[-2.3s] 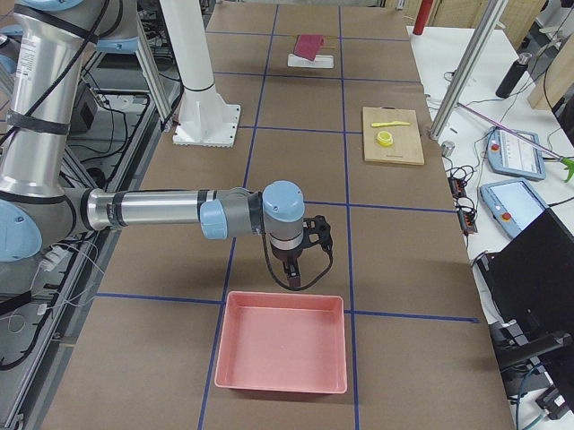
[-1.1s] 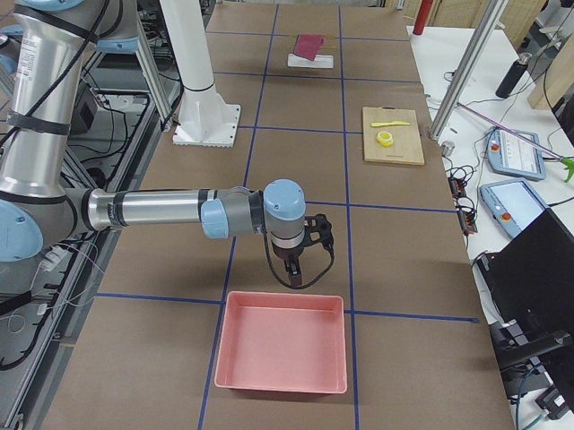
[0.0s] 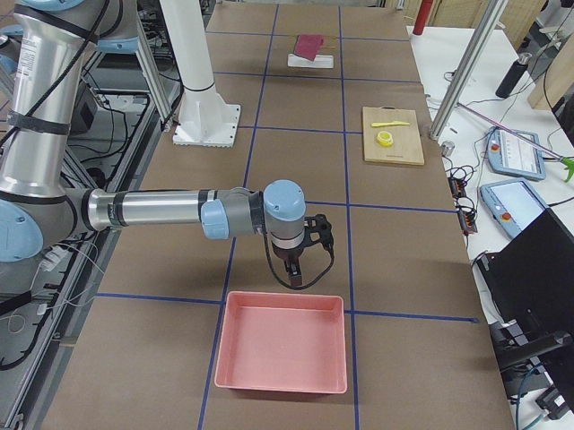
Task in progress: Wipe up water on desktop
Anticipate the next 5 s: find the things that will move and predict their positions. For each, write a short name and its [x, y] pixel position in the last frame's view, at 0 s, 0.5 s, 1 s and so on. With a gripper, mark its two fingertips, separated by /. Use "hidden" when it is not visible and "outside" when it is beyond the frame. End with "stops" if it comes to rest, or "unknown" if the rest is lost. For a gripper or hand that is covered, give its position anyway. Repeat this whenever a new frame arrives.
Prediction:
robot's left gripper: outside outside outside [312, 10]/[311, 14] [314, 19]/[312, 24] [314, 27]/[313, 33] [314, 32]/[313, 37] [313, 34]/[313, 38] stops

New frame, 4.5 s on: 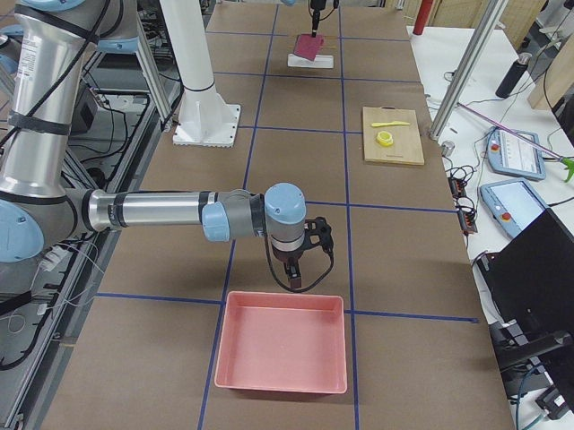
pink cloth: [309, 47] [309, 45] [309, 43] [311, 43] [318, 46] [323, 57] [324, 76] [325, 95] [326, 100] stops
robot's left gripper: [313, 36]/[312, 39] [312, 37]/[312, 38] [313, 36]/[313, 37] [313, 33]/[313, 34] [323, 33]/[323, 33] [323, 50]/[324, 50] [325, 70]/[325, 70] [328, 84]/[329, 85] [328, 89]/[329, 90] stops
robot's right gripper: [286, 254]/[294, 283] [286, 254]/[294, 283] [286, 254]/[294, 283] [286, 254]/[294, 283] [291, 242]/[301, 269] [300, 219]/[316, 243] [306, 173]/[324, 194] [311, 126]/[329, 144] [305, 101]/[323, 115] [296, 94]/[312, 106] [299, 92]/[313, 104]

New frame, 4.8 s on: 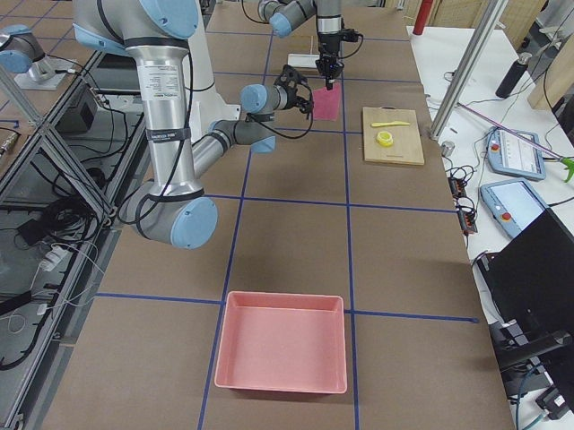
pink cloth: [326, 102] [320, 103] [316, 103] [316, 103] [317, 101] [319, 106] [329, 142] [338, 178] [344, 224] [335, 279] [307, 313]
robot's left gripper: [329, 91]/[330, 91] [325, 91]/[326, 91] [321, 91]/[321, 91] [320, 91]/[321, 91] [321, 90]/[321, 91] [318, 83]/[328, 85] [330, 54]/[344, 54] [340, 37]/[351, 38] [341, 23]/[350, 27] [340, 8]/[346, 12] [334, 3]/[338, 9]
robot's right gripper: [297, 92]/[312, 104] [301, 91]/[315, 103] [301, 92]/[315, 103] [303, 94]/[312, 102] [307, 97]/[308, 98] [306, 96]/[307, 96] [305, 117]/[306, 118] [322, 160]/[323, 161] [336, 223]/[336, 224] [312, 285]/[312, 287] [277, 322]/[278, 324]

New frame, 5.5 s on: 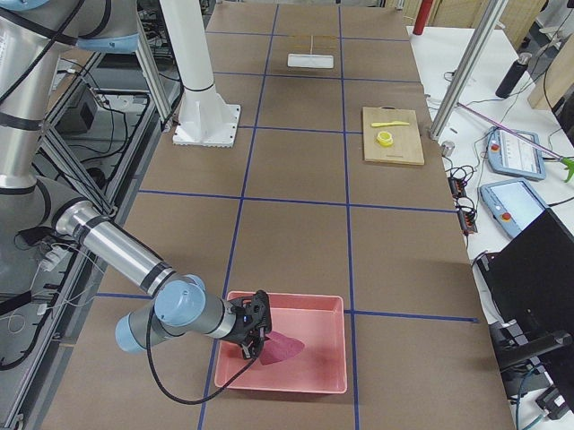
pink cloth: [279, 348] [291, 329] [303, 310] [315, 291] [322, 246] [329, 198] [313, 181] [295, 168] [284, 157] [283, 154] [284, 159]
robot's left gripper: outside/[337, 5] outside/[337, 5] outside/[337, 5] outside/[336, 4] outside/[334, 3] outside outside stops
robot's right gripper: [267, 336]/[267, 338] [270, 338]/[270, 340] [272, 337]/[273, 338] [302, 293]/[302, 294] [321, 220]/[322, 222] [326, 181]/[327, 182] [306, 174]/[306, 175] [291, 163]/[292, 164] [282, 142]/[282, 143] [283, 149]/[283, 150] [285, 180]/[285, 181]

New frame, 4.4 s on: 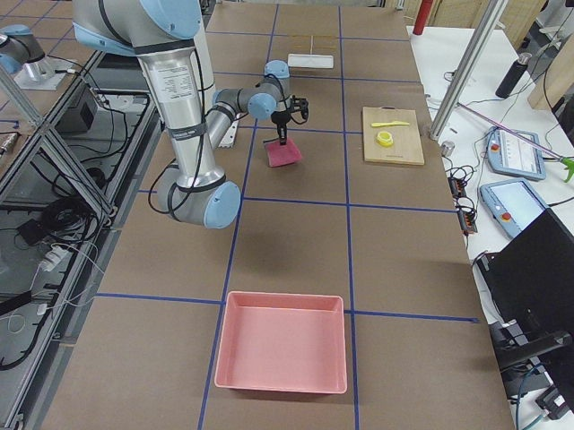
pink cloth: [283, 152] [284, 158] [285, 164] [286, 168] [285, 166] [284, 164] [282, 201] [279, 241] [277, 281] [271, 306] [264, 326]
robot's right gripper: [283, 143]/[283, 144] [284, 174]/[285, 174] [288, 183]/[289, 184] [284, 153]/[284, 154] [280, 139]/[280, 140] [284, 153]/[285, 154] [285, 179]/[285, 180] [289, 200]/[289, 201] [283, 260]/[284, 261] [260, 311]/[261, 313] [253, 320]/[257, 337]

